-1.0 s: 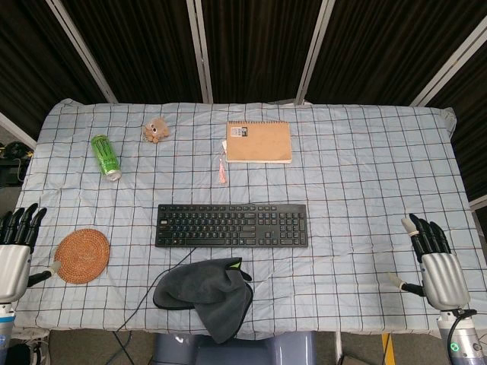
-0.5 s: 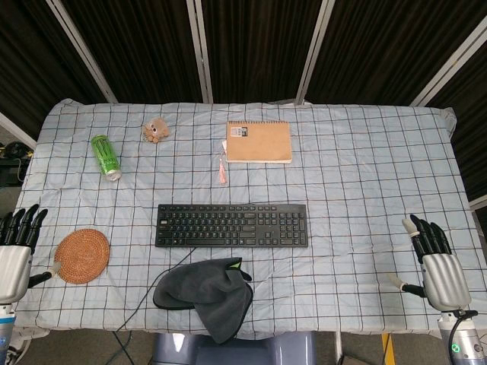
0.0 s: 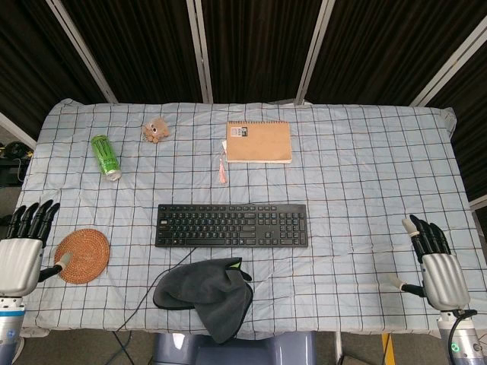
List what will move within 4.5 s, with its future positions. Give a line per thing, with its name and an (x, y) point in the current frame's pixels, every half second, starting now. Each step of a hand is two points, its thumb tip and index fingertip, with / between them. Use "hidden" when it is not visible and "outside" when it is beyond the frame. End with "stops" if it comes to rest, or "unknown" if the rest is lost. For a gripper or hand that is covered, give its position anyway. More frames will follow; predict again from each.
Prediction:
left robot hand: (69, 254)/(59, 205) (91, 222)/(99, 187) (128, 219)/(139, 195) (154, 226)/(163, 205) (161, 226)/(168, 206) (163, 227)/(170, 208) (164, 228)/(171, 209) (164, 228)/(171, 209) (166, 221)/(175, 200) (137, 238)/(145, 183)

